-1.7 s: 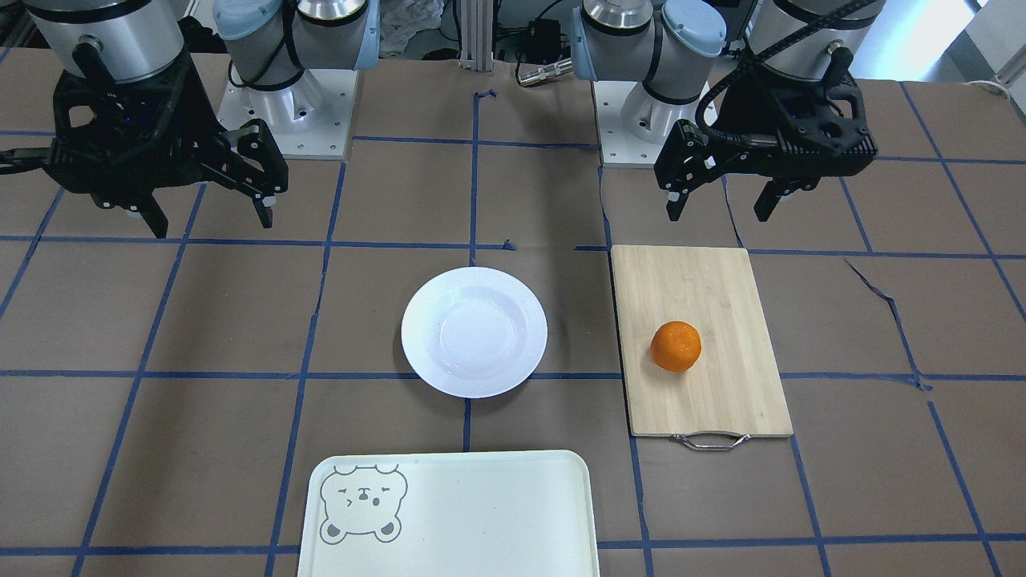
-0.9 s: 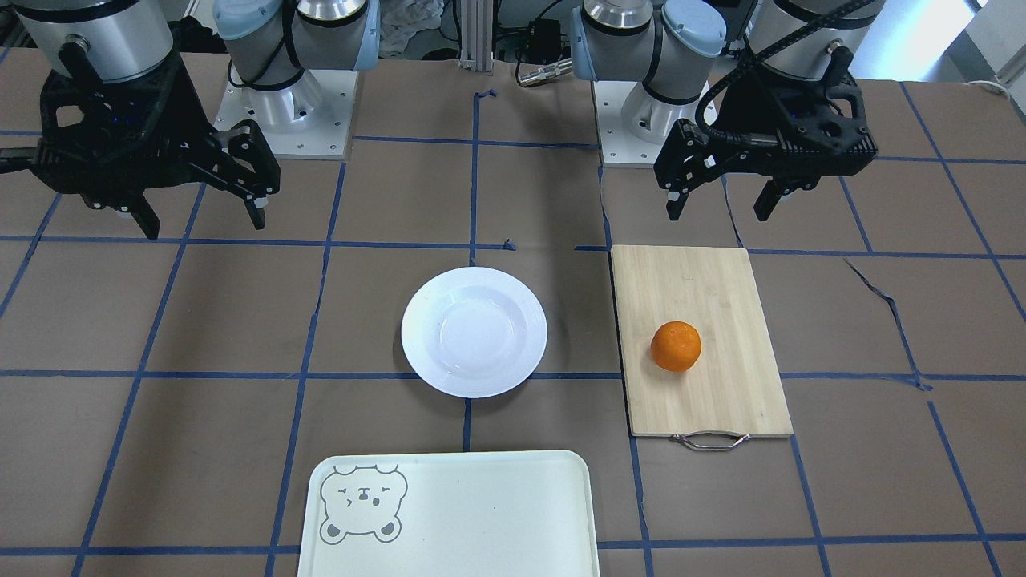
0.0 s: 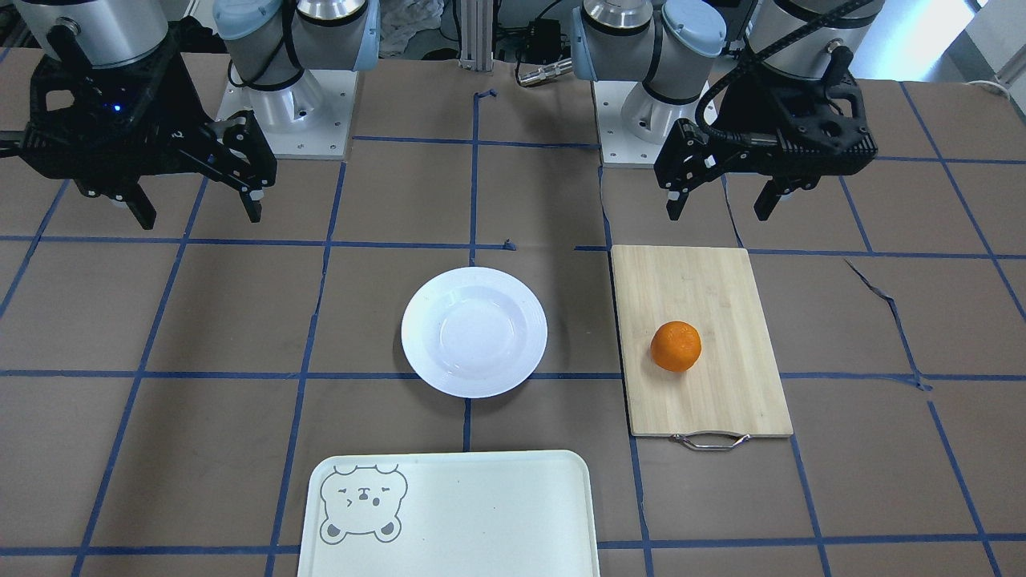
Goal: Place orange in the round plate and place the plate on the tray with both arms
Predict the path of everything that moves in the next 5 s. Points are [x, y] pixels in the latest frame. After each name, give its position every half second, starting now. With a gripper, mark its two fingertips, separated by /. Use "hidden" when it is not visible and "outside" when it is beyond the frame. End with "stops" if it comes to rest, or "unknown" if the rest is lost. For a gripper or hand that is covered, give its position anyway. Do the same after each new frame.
orange: [677, 346] [677, 346] [677, 346] [677, 346] [677, 346] [677, 346] [677, 346] [661, 345] [638, 343] [601, 339] [538, 332]
robot's left gripper: [756, 211]/[676, 213] [756, 211]/[676, 213] [757, 212]/[677, 213] [752, 232]/[680, 237] [735, 270]/[675, 279] [714, 314]/[658, 322] [703, 334]/[650, 343] [702, 341]/[652, 348] [689, 342]/[646, 347] [604, 324]/[560, 332] [514, 311]/[471, 320]

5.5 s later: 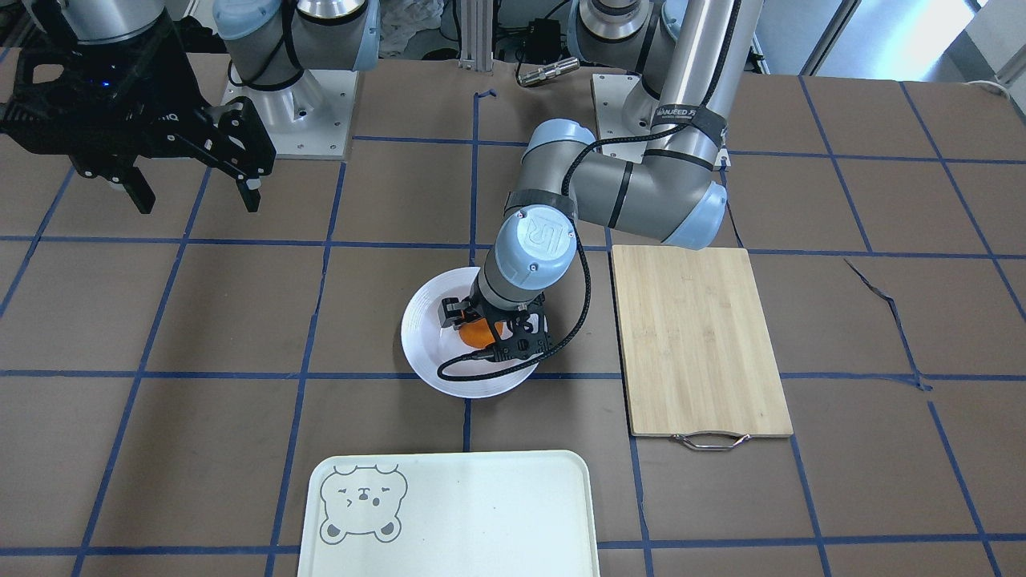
orange: [478, 325] [479, 324] [479, 322] [479, 322] [479, 322] [479, 322] [485, 323] [492, 326] [487, 358] [482, 389] [478, 424]
white round plate: [475, 332] [475, 332] [475, 332] [475, 332] [475, 332] [475, 332] [480, 332] [485, 334] [478, 369] [471, 403] [466, 439]
robot's left gripper: [505, 311]/[460, 321] [562, 286]/[501, 298] [634, 222]/[560, 228] [659, 227]/[581, 231] [697, 220]/[617, 223] [708, 204]/[629, 208] stops
robot's right gripper: [252, 206]/[155, 207] [264, 239]/[172, 241] [365, 298]/[298, 305] [418, 328]/[366, 340] [434, 334]/[388, 346] [444, 334]/[401, 340] [450, 329]/[411, 329] [457, 321]/[431, 321] [447, 322]/[444, 322] [439, 348]/[436, 347] [424, 427]/[421, 426]

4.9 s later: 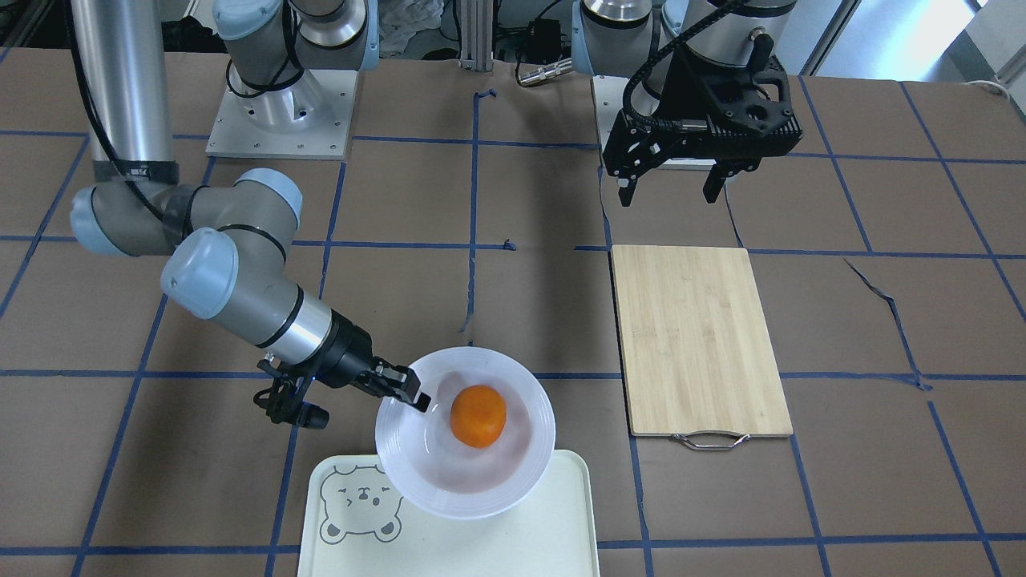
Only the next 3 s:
orange: [478, 415] [481, 466] [485, 516] [486, 532] stops
white round plate: [465, 431] [470, 474] [475, 517] [476, 530] stops
robot's right gripper: [426, 406]/[423, 406] [425, 489]/[421, 487] [425, 508]/[416, 503] [399, 538]/[362, 518] [298, 537]/[238, 528] [233, 430]/[147, 431] [281, 273]/[185, 281]

